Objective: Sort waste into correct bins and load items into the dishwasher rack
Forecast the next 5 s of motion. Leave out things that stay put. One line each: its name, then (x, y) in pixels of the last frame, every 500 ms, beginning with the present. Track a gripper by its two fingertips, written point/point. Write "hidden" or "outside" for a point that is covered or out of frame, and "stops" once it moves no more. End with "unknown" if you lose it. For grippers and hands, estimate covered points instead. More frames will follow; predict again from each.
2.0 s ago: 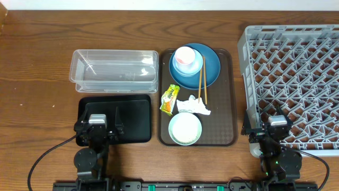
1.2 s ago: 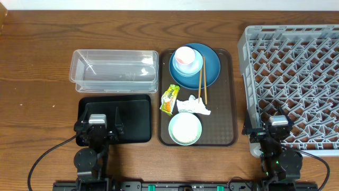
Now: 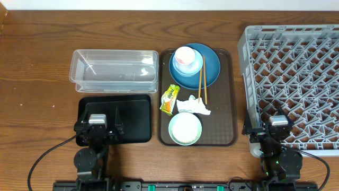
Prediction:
left gripper: (86, 109)/(117, 108) (86, 109)/(117, 108) (86, 109)/(117, 108) (88, 108)/(119, 107) (108, 110)/(135, 113) (114, 103)/(135, 109) (134, 93)/(143, 99) (158, 95)/(159, 105) (171, 96)/(178, 107) (177, 97)/(186, 107) (182, 98)/(191, 106)

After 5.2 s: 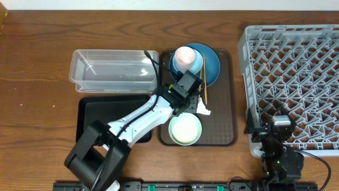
crumpled white napkin: (193, 106) (193, 106) (193, 106) (193, 106) (193, 106) (192, 104) (183, 93) hidden hidden hidden (132, 79)
left gripper: (184, 99)/(193, 106) (185, 99)/(194, 107) (186, 100)/(197, 108) (187, 101)/(198, 109) (188, 101)/(197, 108) (189, 102)/(193, 105) (179, 91)/(183, 94) (145, 73)/(149, 74) (130, 71)/(139, 73) (135, 76)/(149, 80) (156, 85)/(169, 93)

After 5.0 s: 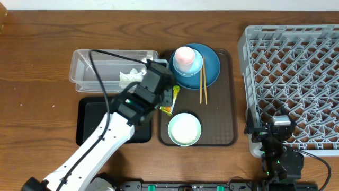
yellow snack wrapper: (169, 100) (169, 100) (169, 100) (169, 100) (169, 100) (169, 100) (169, 100) (170, 100) (169, 101) hidden (144, 73)
left gripper: (156, 85)/(169, 93) (160, 94)/(173, 102) (163, 95)/(175, 103) (164, 95)/(177, 103) (165, 96)/(179, 103) (165, 96)/(178, 103) (166, 97)/(178, 103) (169, 99)/(174, 101) (169, 98)/(173, 100) (168, 90)/(172, 92) (155, 78)/(159, 80)

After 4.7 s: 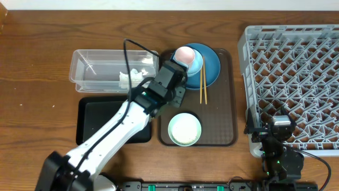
yellow snack wrapper: hidden (144, 73) (110, 65) hidden hidden hidden (108, 71) stops
left gripper: (167, 86)/(172, 89) (147, 72)/(151, 74) (112, 64)/(117, 65) (107, 66)/(119, 67) (125, 79)/(138, 82) (157, 97)/(169, 105) (189, 116)/(199, 128) (198, 125)/(204, 136) (197, 127)/(205, 137) stops

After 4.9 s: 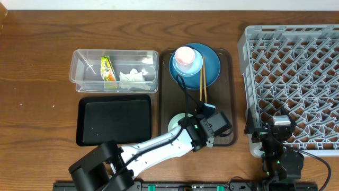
mint green bowl: (184, 129) (184, 129) (184, 129) (184, 129) (183, 129) (181, 129) (165, 121) (139, 109) (128, 111) (123, 113) (123, 111)
white rice: (184, 130) (184, 130) (184, 130) (184, 130) (183, 130) (181, 129) hidden hidden (126, 114) (119, 117) (117, 121)
left gripper: (196, 129)/(207, 138) (196, 129)/(207, 138) (196, 131)/(206, 137) (197, 132)/(204, 137) (197, 133)/(202, 136) (196, 133)/(200, 136) (179, 123)/(183, 126) (152, 108)/(156, 110) (135, 104)/(139, 105) (123, 108)/(127, 106) (121, 107)/(125, 104)

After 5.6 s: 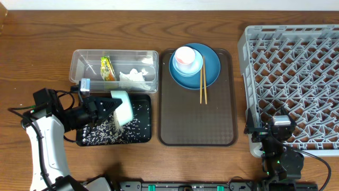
mint green bowl: (122, 108) (116, 107) (110, 106) (110, 105) (110, 102) (109, 100) (110, 100) (113, 103) (130, 106) (149, 110) (169, 114)
white rice: (116, 125) (113, 126) (109, 127) (109, 127) (109, 126) stops
left gripper: (119, 105)/(122, 101) (111, 103)/(115, 99) (104, 102)/(108, 98) (104, 102)/(108, 98) (103, 100)/(107, 95) (103, 98)/(106, 94) (103, 98)/(106, 94) (107, 100)/(111, 96) (127, 104)/(130, 100) (153, 109)/(157, 108) (179, 114)/(183, 116)

